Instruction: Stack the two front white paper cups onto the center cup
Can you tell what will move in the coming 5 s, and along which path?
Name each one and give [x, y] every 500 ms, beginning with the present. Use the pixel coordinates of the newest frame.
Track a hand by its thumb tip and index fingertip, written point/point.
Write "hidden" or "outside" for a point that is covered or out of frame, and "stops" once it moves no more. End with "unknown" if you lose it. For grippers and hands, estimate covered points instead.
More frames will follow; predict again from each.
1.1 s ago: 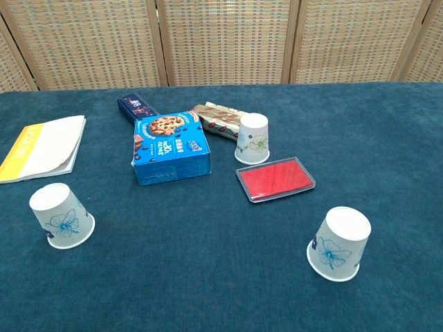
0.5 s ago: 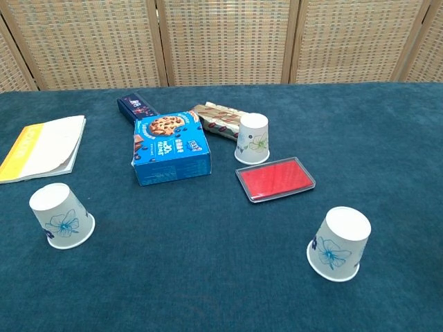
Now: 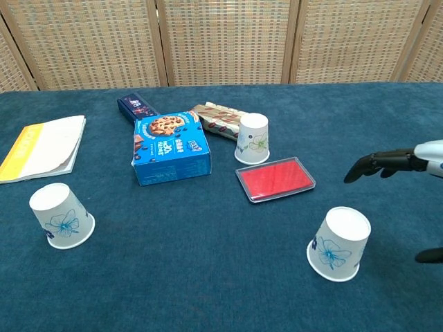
white paper cup with blue flower: [338, 243] [338, 243] [329, 215] [309, 165] [257, 98] [252, 100] [257, 121] [253, 133] stops
left robot hand: outside outside outside outside outside outside outside outside outside [0, 205]/[64, 131] [28, 221]/[84, 172]
right robot hand: [417, 258]/[347, 181] [360, 250]/[312, 196] [335, 218]/[301, 182] [312, 166]/[288, 142] [251, 91]/[237, 76] [243, 92]/[233, 80] [260, 109]/[232, 68] [281, 101]/[243, 41] [424, 132]/[374, 55] outside outside

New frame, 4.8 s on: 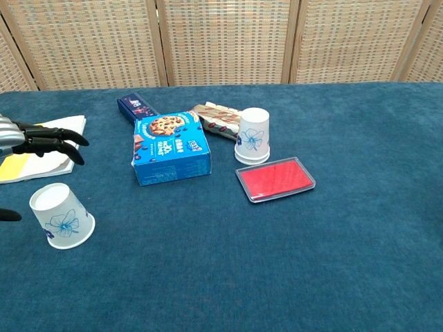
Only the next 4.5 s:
white paper cup with blue flower: [62, 216] [62, 215] [63, 197] [135, 89] [232, 75] [245, 93] [257, 114] [253, 129] stops
left robot hand: [19, 217]/[82, 163] [44, 227]/[86, 188] [51, 206]/[73, 177] [126, 94]/[143, 64] [230, 77]/[245, 51] [245, 96]/[259, 73] [259, 107]/[283, 77] [246, 91]/[284, 26] outside outside

